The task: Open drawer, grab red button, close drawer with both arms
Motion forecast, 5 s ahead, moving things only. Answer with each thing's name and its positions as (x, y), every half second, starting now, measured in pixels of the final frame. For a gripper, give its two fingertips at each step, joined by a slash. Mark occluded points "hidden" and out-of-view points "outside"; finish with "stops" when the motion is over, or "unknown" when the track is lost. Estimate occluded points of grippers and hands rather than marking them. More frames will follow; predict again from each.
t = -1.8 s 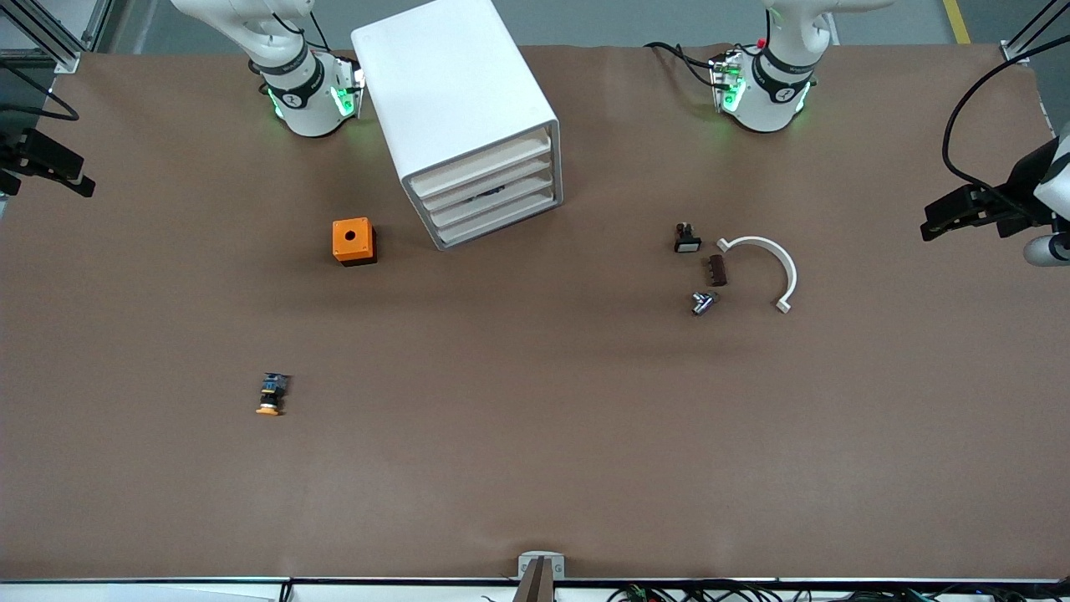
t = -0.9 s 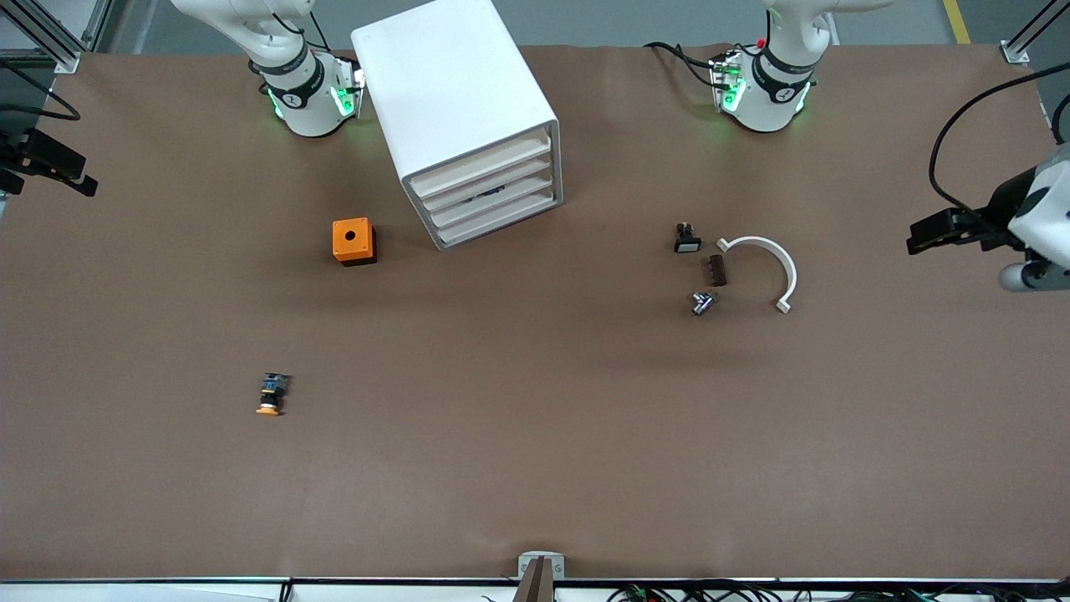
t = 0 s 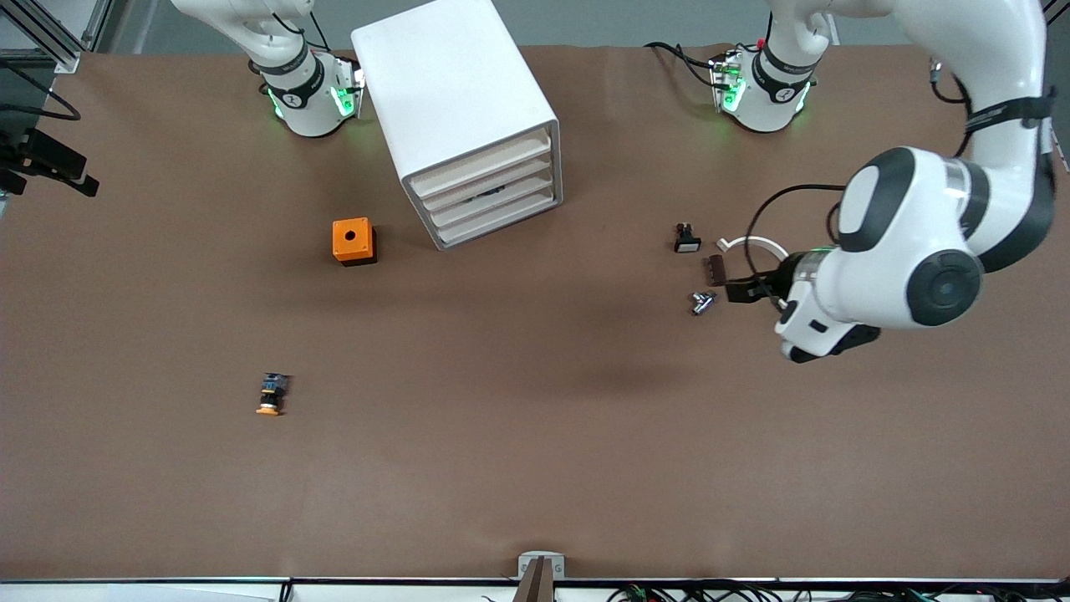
white drawer: (468, 142) (468, 142) (468, 142) (468, 142) (468, 142) (468, 142) (468, 142) (468, 142) (468, 142) (475, 155) (484, 173)
robot's left gripper: (730, 285)/(782, 268) (617, 261)/(648, 217) (575, 242)/(584, 199) (553, 218)/(555, 190) (544, 207)/(545, 188) (529, 196)/(529, 178) (519, 181)/(519, 166) (517, 169)/(516, 162) (517, 167)/(517, 162) (526, 183)/(525, 179) (537, 205)/(537, 201)
robot's right gripper: (26, 188)/(94, 190) (24, 188)/(92, 190) (24, 188)/(92, 190) (24, 189)/(93, 189) (24, 189)/(93, 189) (28, 190)/(96, 188) (27, 190)/(95, 189) (23, 189)/(92, 189) (22, 189)/(91, 189) (43, 211)/(109, 212) (83, 255)/(144, 255)

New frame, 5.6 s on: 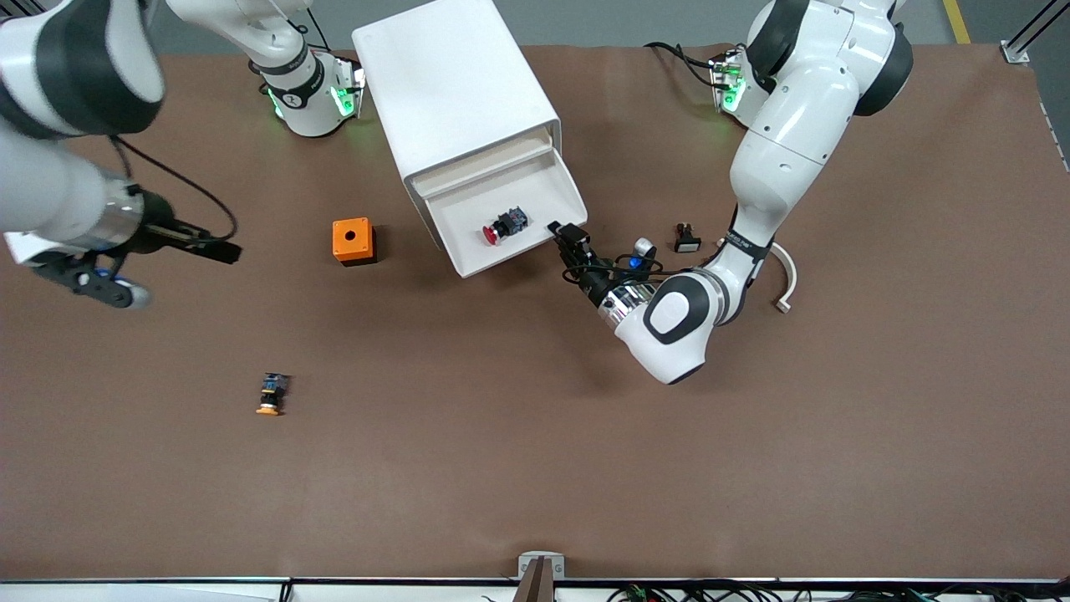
red push button: (505, 226) (504, 231) (503, 234) (503, 234) (503, 234) (503, 234) (503, 234) (484, 248) (427, 294) (349, 366) (324, 388)
robot's left gripper: (549, 226)/(549, 222) (557, 235)/(557, 230) (553, 253)/(562, 226) (570, 286)/(593, 245) (595, 316)/(622, 276) (614, 335)/(646, 299) (611, 352)/(648, 321) (599, 350)/(637, 322) (591, 344)/(631, 317) (546, 310)/(588, 289) (520, 285)/(562, 265)
robot's right gripper: (177, 232)/(232, 253) (350, 190)/(394, 226) (444, 192)/(478, 230) (487, 205)/(517, 242) (498, 207)/(527, 243) (497, 211)/(525, 245) (500, 217)/(522, 242) (500, 228)/(514, 243) (421, 278)/(441, 290) (335, 360)/(356, 363) (329, 376)/(350, 377)

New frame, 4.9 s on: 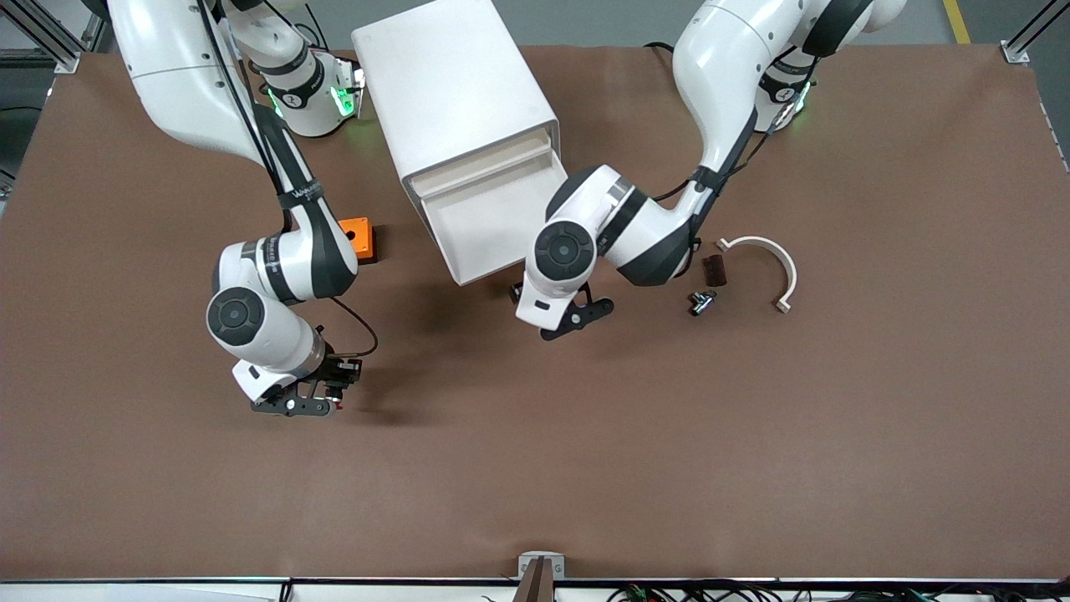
white drawer: (497, 201) (485, 178) (473, 155) (468, 142) stops
robot's left gripper: (526, 292)/(569, 272) (504, 266)/(546, 247) (481, 238)/(521, 217) (465, 210)/(505, 189) (465, 208)/(503, 185) (484, 243)/(523, 217) (571, 275)/(619, 249) (770, 226)/(829, 210) (850, 224)/(910, 214) (903, 203)/(962, 199) (919, 194)/(984, 189)
robot's right gripper: (329, 377)/(349, 378) (311, 377)/(331, 378) (305, 381)/(324, 383) (305, 383)/(325, 385) (293, 385)/(336, 388) (270, 359)/(318, 361) (192, 293)/(248, 294) (98, 248)/(160, 247) (52, 240)/(118, 241) (26, 245)/(95, 247) (24, 218)/(93, 220)

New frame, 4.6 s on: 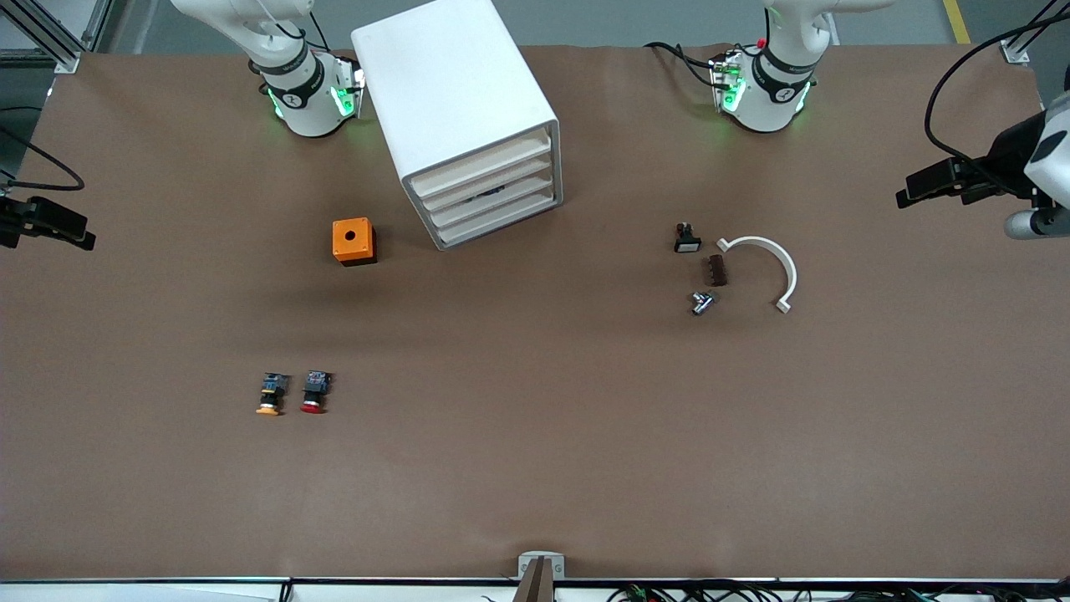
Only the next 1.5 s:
robot's left gripper: (900, 202)/(959, 198) (932, 191)/(998, 186) (958, 207)/(1029, 201) (947, 229)/(1015, 224)
robot's right gripper: (19, 241)/(90, 244) (24, 215)/(93, 216) (4, 199)/(76, 201) outside/(68, 188)

